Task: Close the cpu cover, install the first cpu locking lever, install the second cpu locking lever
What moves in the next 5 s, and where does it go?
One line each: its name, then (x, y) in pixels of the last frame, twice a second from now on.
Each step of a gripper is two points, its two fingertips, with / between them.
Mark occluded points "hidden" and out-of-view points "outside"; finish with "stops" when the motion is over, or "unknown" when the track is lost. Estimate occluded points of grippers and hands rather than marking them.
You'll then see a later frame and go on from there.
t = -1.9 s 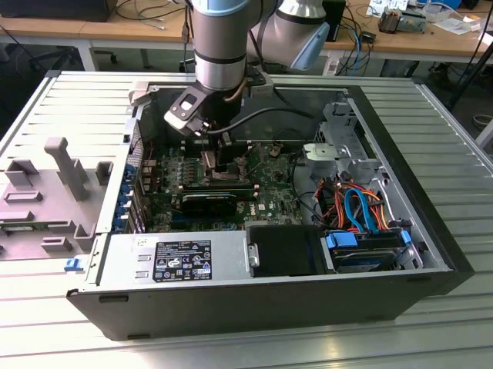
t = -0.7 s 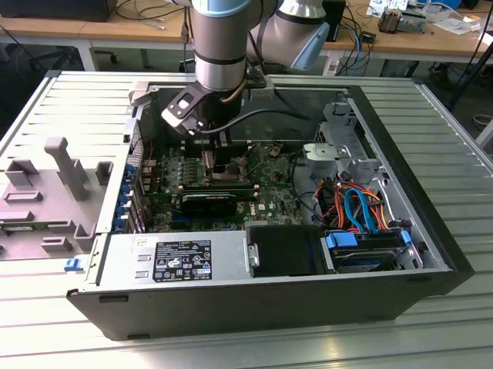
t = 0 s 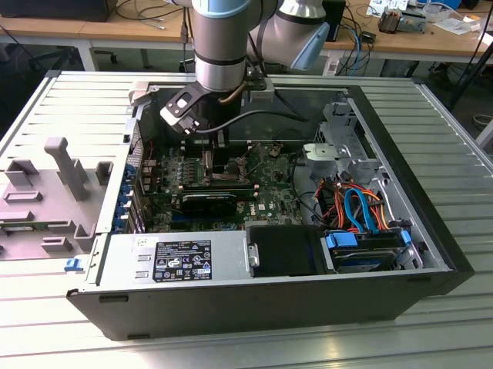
grey plastic tool: (212, 156) (212, 156) (213, 156) (215, 157) (216, 158) (218, 159) (220, 160) (221, 162) stops
gripper: (218, 171)/(216, 156) (217, 172)/(216, 156) (219, 172)/(218, 157) (221, 173)/(220, 159) (224, 171)/(222, 157) (225, 172)/(223, 158) (225, 175)/(224, 160) (225, 176)/(224, 162) stops

